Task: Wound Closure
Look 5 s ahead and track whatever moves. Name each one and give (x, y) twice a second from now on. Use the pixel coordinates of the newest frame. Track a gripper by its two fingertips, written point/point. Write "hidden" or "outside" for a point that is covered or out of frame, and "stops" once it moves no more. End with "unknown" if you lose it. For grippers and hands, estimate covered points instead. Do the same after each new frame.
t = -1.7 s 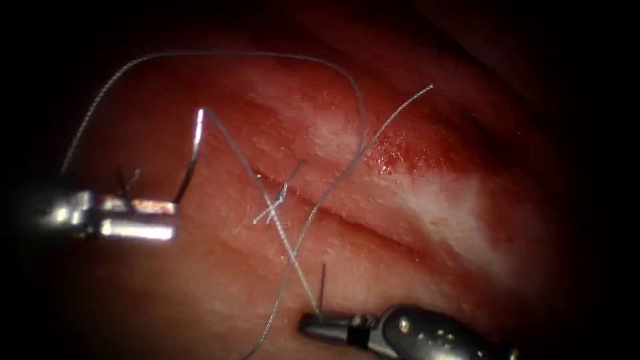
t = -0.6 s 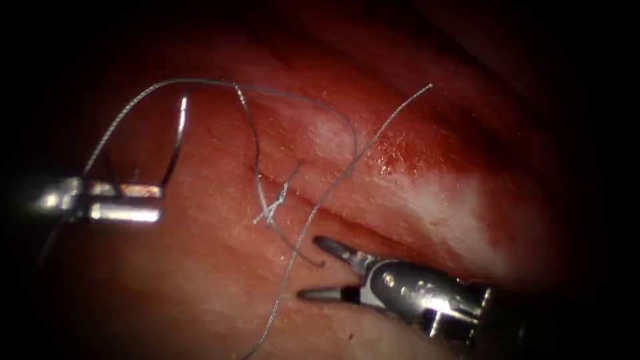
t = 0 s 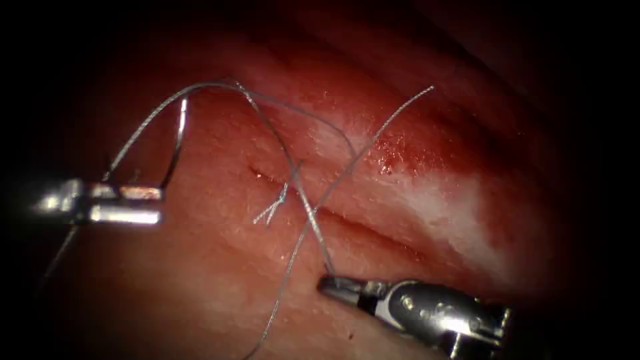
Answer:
curved suture needle: (154, 160) (155, 160) (156, 159) (155, 157) (153, 158) (154, 159) (154, 159) (154, 160) (147, 161) (112, 164) (76, 166)
blue-grey suture thread: (255, 185) (267, 171) (282, 146) (296, 133) (298, 132) (296, 132) (296, 132) (298, 139) (307, 163) (306, 154) (305, 145)
left gripper: (163, 193)/(160, 217) (165, 193)/(162, 217) (167, 191)/(164, 216) (166, 189)/(163, 213) (164, 189)/(162, 213) (164, 191)/(162, 215) (164, 192)/(162, 216) (164, 193)/(161, 217) (155, 194)/(152, 218) (112, 198)/(109, 222) (70, 202)/(65, 226)
right gripper: (321, 281)/(319, 289) outside (304, 257)/(288, 322) (337, 262)/(323, 325) (357, 264)/(344, 318) (339, 252)/(325, 305) (327, 254)/(319, 290) (322, 285)/(320, 293) (300, 350)/(298, 355) (312, 304)/(303, 328) (324, 258)/(308, 302)

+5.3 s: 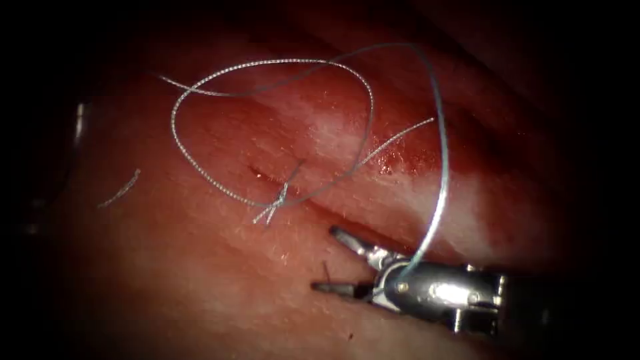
curved suture needle: (55, 167) hidden hidden hidden hidden hidden hidden (72, 98) (83, 106) (95, 114) (95, 114)
blue-grey suture thread: (305, 140) (285, 140) (257, 190) (255, 181) (306, 158) (318, 170) (326, 159) (325, 158) (339, 156) (353, 155) (354, 157)
left gripper: (45, 204)/(39, 229) outside outside outside outside outside outside (79, 121)/(83, 138) (91, 127)/(94, 143) (103, 133)/(106, 148) (103, 133)/(107, 148)
right gripper: (331, 230)/(311, 286) (308, 280)/(306, 289) outside outside (320, 296)/(312, 355) (318, 244)/(309, 298) (310, 294)/(309, 303) (312, 324)/(310, 341) (320, 297)/(314, 332) (328, 269)/(318, 324) outside

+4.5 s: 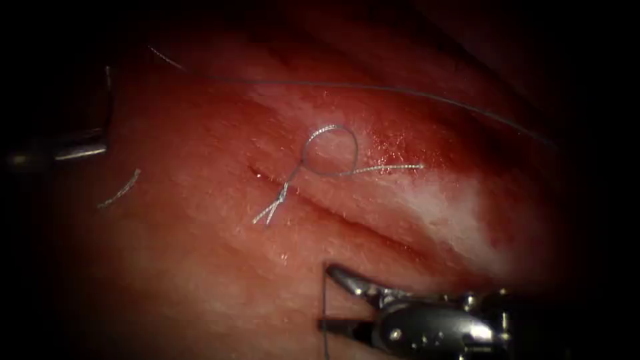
curved suture needle: (95, 114) (95, 114) (96, 115) (96, 115) (95, 115) (95, 115) (95, 115) (94, 115) (96, 116) (100, 118) (108, 122)
blue-grey suture thread: (353, 155) (354, 157) (355, 160) (358, 171) (360, 167) (364, 161) (367, 166) stops
left gripper: (103, 133)/(106, 148) (103, 133)/(107, 148) (104, 134)/(108, 149) (104, 135)/(107, 150) (103, 135)/(106, 150) (103, 135)/(106, 150) (103, 135)/(106, 150) (101, 134)/(104, 150) (104, 135)/(107, 151) (108, 137)/(112, 153) (117, 142)/(120, 158)
right gripper: (328, 269)/(318, 324) outside outside outside outside (416, 267)/(400, 328) (483, 219)/(473, 272) outside outside (476, 151)/(462, 188) (394, 144)/(380, 176)

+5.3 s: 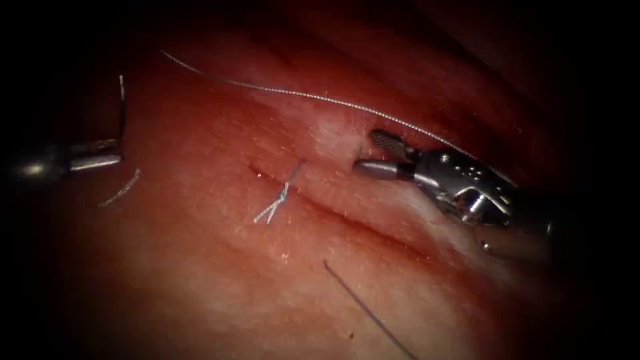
curved suture needle: (110, 123) (108, 123) (117, 126) (125, 123) (127, 118) (105, 113) (120, 156) stops
left gripper: (118, 143)/(121, 159) (117, 143)/(120, 160) (126, 147)/(129, 163) (136, 144)/(140, 158) (136, 132)/(140, 152) (100, 112)/(113, 168) (35, 135)/(48, 177) (159, 186)/(163, 258) (283, 236)/(278, 339) (329, 274)/(325, 342) (375, 313)/(372, 346)
right gripper: (371, 134)/(354, 165) (353, 153)/(350, 160) (355, 134)/(352, 141) (357, 122)/(354, 129) (358, 118)/(355, 125) (357, 117)/(354, 124) (354, 117)/(351, 125) (406, 109)/(393, 141) (458, 102)/(435, 157) (450, 111)/(426, 168) (441, 120)/(417, 179)

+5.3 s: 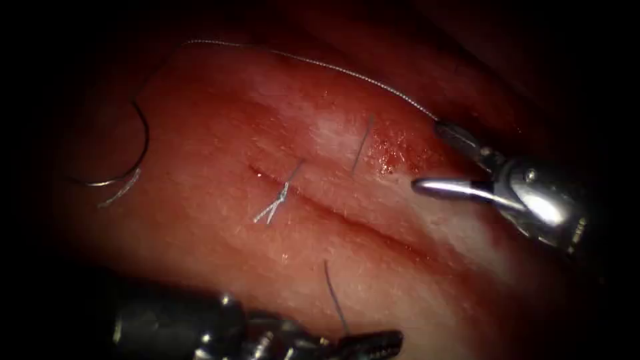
blue-grey suture thread: (368, 170) (363, 175) (363, 175) (363, 175) (365, 175) (365, 175) (365, 175) (364, 175) (363, 174) (359, 174) (346, 177)
left gripper: (402, 336)/(400, 348) (361, 291)/(358, 303) (354, 285)/(351, 298) (351, 282)/(348, 296) (366, 256)/(346, 324) (391, 260)/(372, 332) (406, 274)/(390, 332) (420, 301)/(402, 341) (422, 316)/(413, 339) (407, 329)/(404, 339) (343, 337)/(340, 346)
right gripper: (436, 125)/(412, 185) (346, 176)/(346, 242) (314, 194)/(313, 255) (261, 232)/(272, 268) (282, 196)/(283, 210) (295, 161)/(294, 170) (292, 144)/(292, 153) (291, 132)/(291, 141) (292, 126)/(292, 135) (304, 131)/(304, 140) (347, 164)/(347, 173)

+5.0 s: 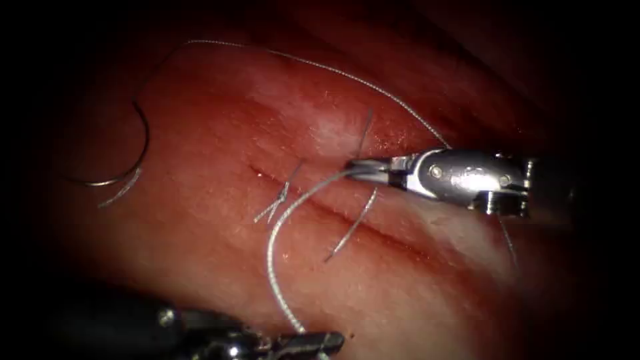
blue-grey suture thread: (346, 177) (337, 185) (336, 181) (338, 181) (341, 179) (346, 179) (352, 180) (354, 180) (351, 183) (347, 187) (345, 190)
left gripper: (343, 337)/(340, 346) (269, 312)/(267, 322) (279, 317)/(277, 325) (286, 321)/(284, 329) (289, 293)/(287, 302) (312, 261)/(311, 270) (345, 254)/(343, 263) (368, 287)/(366, 296) (366, 302)/(363, 312) (334, 264)/(331, 273) (310, 234)/(308, 242)
right gripper: (347, 164)/(347, 173) (369, 232)/(369, 242) (413, 158)/(406, 211) (413, 122)/(412, 131) (319, 138)/(318, 147) (297, 158)/(296, 166) (271, 159)/(269, 178) (252, 126)/(244, 185) (265, 145)/(257, 199) (278, 192)/(285, 247) (286, 228)/(303, 279)

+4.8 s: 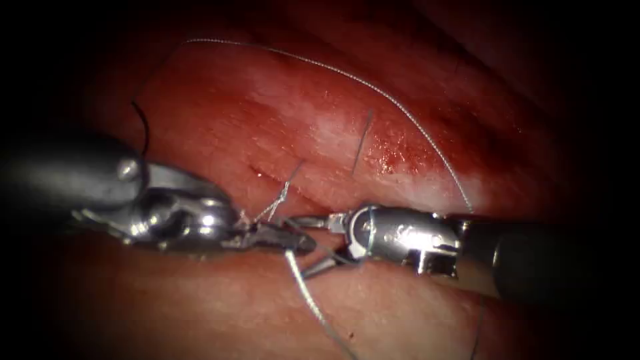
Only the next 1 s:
left gripper: (315, 241)/(312, 249) (304, 225)/(301, 233) (292, 208)/(290, 216)
right gripper: (286, 221)/(302, 276) (286, 238)/(304, 284) (287, 255)/(306, 291)

